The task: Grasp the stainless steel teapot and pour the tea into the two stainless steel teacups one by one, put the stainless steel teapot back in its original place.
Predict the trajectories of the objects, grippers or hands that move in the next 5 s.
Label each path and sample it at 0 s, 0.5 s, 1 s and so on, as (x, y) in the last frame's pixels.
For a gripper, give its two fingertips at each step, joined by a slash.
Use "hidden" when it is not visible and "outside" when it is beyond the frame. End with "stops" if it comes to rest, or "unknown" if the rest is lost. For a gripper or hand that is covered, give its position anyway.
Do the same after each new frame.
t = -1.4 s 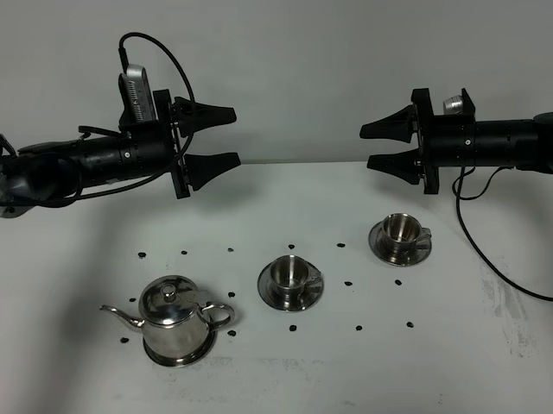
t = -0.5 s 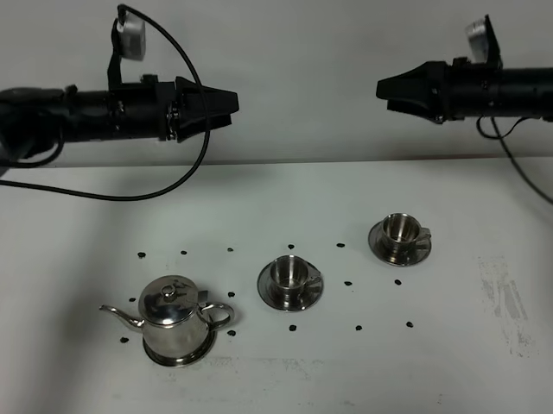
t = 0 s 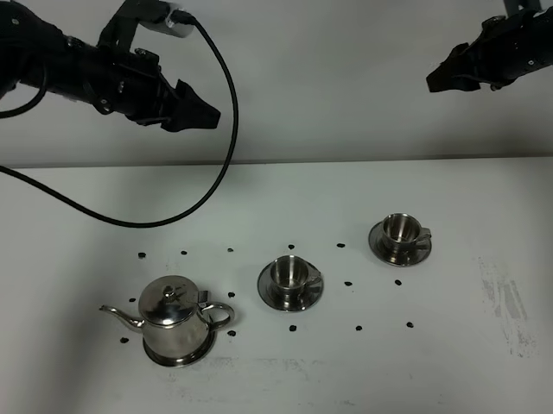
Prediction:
left gripper: (219, 117)/(215, 123) (184, 157)/(190, 150) (149, 196)/(165, 177) (126, 231)/(149, 203) (149, 246)/(175, 224) (172, 259)/(197, 241) (197, 270)/(216, 253) (212, 278)/(229, 261) (214, 295)/(230, 278) (214, 307)/(229, 292) (214, 317)/(227, 304)

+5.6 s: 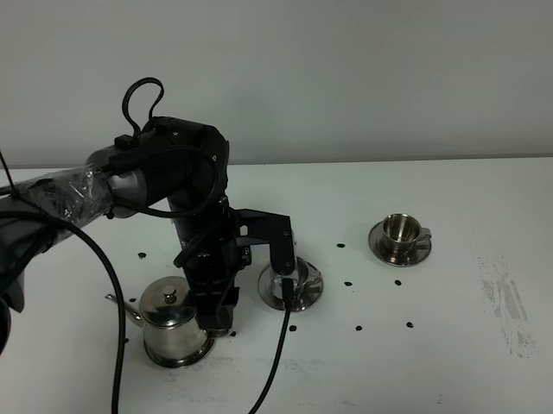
left gripper: (213, 329)/(225, 319) (257, 333)/(269, 314) (302, 336)/(314, 309) (346, 340)/(359, 305) (344, 365)/(348, 318) (326, 363)/(315, 321) (292, 361)/(279, 323) (289, 364)/(275, 325) (282, 369)/(265, 331) (271, 388)/(256, 346) (258, 396)/(247, 354)

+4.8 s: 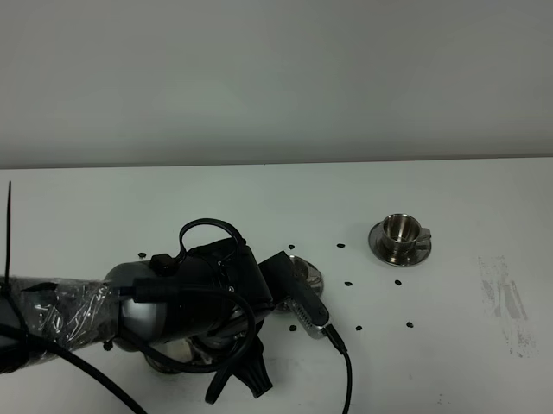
left gripper: (264, 392)/(251, 349) (247, 406)/(239, 364) (226, 412)/(226, 375) (260, 412)/(271, 378) (229, 412)/(242, 412) (249, 412)/(241, 396) (259, 412)/(237, 381) (238, 407)/(216, 375) (220, 409)/(199, 377) (188, 403)/(172, 368) (152, 395)/(142, 357)

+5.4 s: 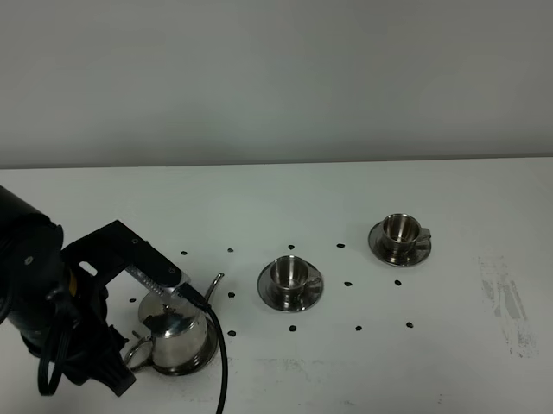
stainless steel teapot: (174, 329) (174, 329) (174, 329) (175, 328) (177, 326) (180, 325) (178, 323) (174, 304) (199, 250) (232, 199) (267, 191)
left gripper: (126, 389)/(120, 349) (156, 364)/(146, 339) (173, 354)/(160, 337) (178, 356)/(164, 342) (182, 357)/(168, 343) (185, 356)/(171, 343) (181, 356)/(168, 342) (172, 344)/(159, 329) (191, 288)/(179, 273) (217, 233)/(208, 219) (244, 227)/(239, 212)

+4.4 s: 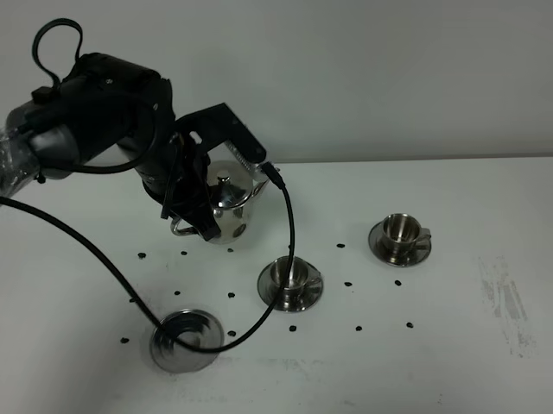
stainless steel teapot: (225, 201) (260, 193) (296, 185) (331, 177) (332, 182) (332, 183) (333, 183) (334, 183) (339, 180) stops
left gripper: (212, 235)/(201, 221) (238, 229)/(232, 213) (265, 223)/(263, 205) (292, 217)/(294, 198) (283, 224)/(292, 199) (278, 224)/(291, 197) (275, 222)/(291, 195) (271, 220)/(290, 193) (279, 221)/(296, 191) stops

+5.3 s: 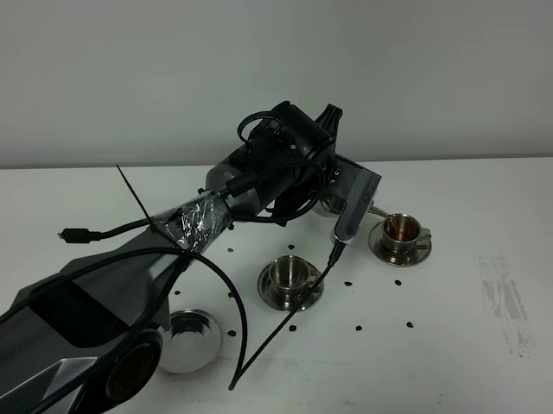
stainless steel teapot: (340, 179) (338, 178) (342, 174) (344, 172) (344, 171) (344, 170) (345, 172) (347, 177) (348, 181) (345, 178) (324, 179)
left gripper: (278, 221)/(298, 188) (275, 218)/(296, 186) (278, 216)/(300, 182) (280, 216)/(302, 180) (279, 214)/(302, 179) (279, 212)/(302, 178) (282, 215)/(304, 181) (290, 222)/(306, 190) (298, 228)/(308, 198) (309, 227)/(308, 203) (309, 217)/(301, 201)

